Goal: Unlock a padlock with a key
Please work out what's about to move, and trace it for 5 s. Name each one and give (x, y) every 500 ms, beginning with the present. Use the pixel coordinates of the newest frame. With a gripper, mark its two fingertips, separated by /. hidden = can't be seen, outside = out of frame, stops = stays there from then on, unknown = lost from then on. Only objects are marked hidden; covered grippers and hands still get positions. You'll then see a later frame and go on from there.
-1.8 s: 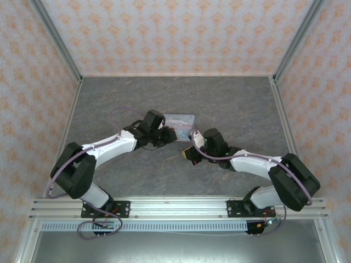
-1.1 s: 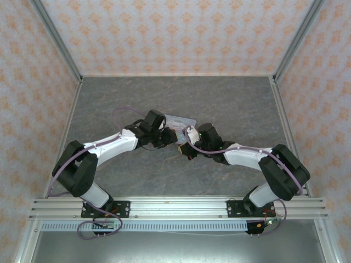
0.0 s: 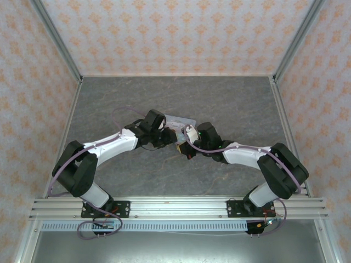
light blue cartoon tin box: (178, 130) (178, 129) (177, 127) (177, 126) (176, 124) (176, 124) stops
small padlock: (174, 135) (174, 134) (174, 132) (174, 131) (174, 129) stops
small metal key: (176, 144) (177, 142) (176, 141) (177, 140) (178, 139) (178, 138) stops
robot's right gripper: (177, 148)/(177, 148) (179, 145)/(179, 145) (178, 144)/(178, 144) (179, 143)/(179, 143) (180, 142)/(180, 142) (179, 140)/(179, 140) stops

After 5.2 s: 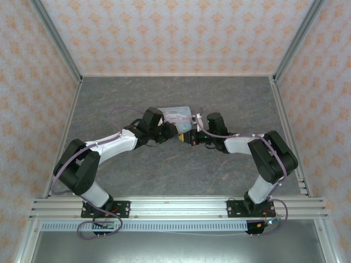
light blue cartoon tin box: (174, 121) (175, 122) (175, 122) (175, 121) (174, 126) (172, 130) stops
small metal key: (178, 135) (179, 135) (180, 135) (179, 133) (183, 132) (188, 131) (191, 127) (191, 123) (186, 121) (182, 122) (182, 124)
robot's left gripper: (177, 134)/(179, 132) (178, 135)/(181, 133) (178, 137)/(181, 135) (180, 141)/(182, 140) (179, 144)/(182, 142) (177, 147)/(180, 146) (173, 148)/(181, 145) (169, 128)/(179, 133) (176, 122)/(186, 136) (181, 120)/(188, 130) (184, 124)/(186, 127)
robot's right gripper: (180, 137)/(180, 137) (182, 138)/(182, 138) (183, 137)/(183, 137) (180, 133)/(180, 133) (187, 132)/(187, 132) (190, 131)/(190, 131) (192, 127)/(193, 127) (196, 119)/(196, 119) (186, 119)/(186, 119) (183, 120)/(183, 120) (183, 120)/(183, 120)

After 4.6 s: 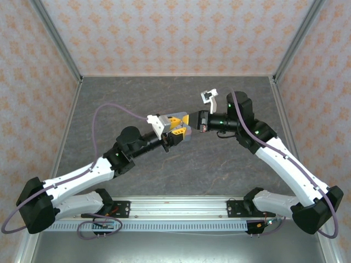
small metal key: (182, 122) (182, 125) (182, 128) (182, 131) (182, 136) hidden hidden hidden hidden hidden (182, 124)
robot's left gripper: (182, 121)/(187, 128) (184, 125)/(185, 127) (184, 128)/(184, 128) (175, 137)/(175, 137) (168, 142)/(168, 143) (168, 142)/(168, 142) (169, 142)/(169, 142) (169, 142)/(169, 142) (169, 140)/(169, 146) (155, 128)/(163, 147) (155, 146)/(170, 148)
robot's right gripper: (183, 120)/(183, 120) (183, 120)/(183, 120) (185, 122)/(185, 122) (196, 145)/(199, 132) (188, 149)/(189, 136) (176, 150)/(177, 139) (176, 146)/(177, 137) (176, 144)/(176, 142) (177, 144)/(177, 144) (188, 136)/(188, 136) (186, 128)/(186, 127)

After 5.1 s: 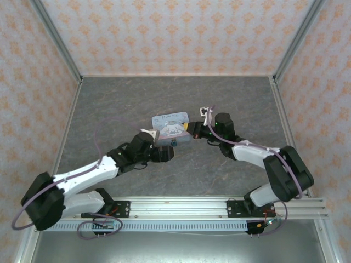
light blue cartoon tin box: (172, 129) (172, 129) (172, 129) (174, 126) (178, 124) stops
small padlock: (174, 143) hidden hidden hidden hidden hidden (171, 133) (172, 131) (172, 131) (174, 131) (175, 130)
small metal key: (182, 124) (181, 125) (181, 125) (181, 126) (180, 128) (180, 128) (180, 128) (180, 128) (183, 120) (184, 126) (185, 132)
robot's left gripper: (158, 150)/(173, 151) (165, 148)/(179, 147) (168, 146)/(179, 146) (167, 140)/(178, 139) (167, 137)/(177, 137) (170, 137)/(178, 138) (173, 136)/(178, 137) (175, 135)/(178, 136) (174, 136)/(177, 136) (177, 136)/(179, 135) (179, 135)/(180, 134)
robot's right gripper: (184, 126)/(184, 126) (182, 125)/(182, 125) (183, 127)/(183, 127) (183, 128)/(183, 128) (182, 130)/(182, 130) (182, 130)/(182, 130) (182, 130)/(182, 130) (182, 130)/(182, 130) (186, 121)/(186, 121) (194, 141)/(194, 141) (190, 143)/(190, 143)

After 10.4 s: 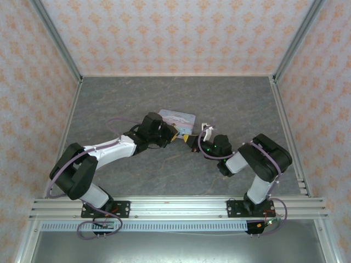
robot's left gripper: (178, 133)/(179, 132) (178, 133)/(178, 132) (178, 133)/(179, 131) (178, 132)/(179, 131) (177, 131)/(178, 129) (176, 130)/(177, 129) (177, 130)/(178, 129) (177, 131)/(178, 130) (179, 129)/(179, 128) (182, 132)/(182, 131) (170, 138)/(176, 131)

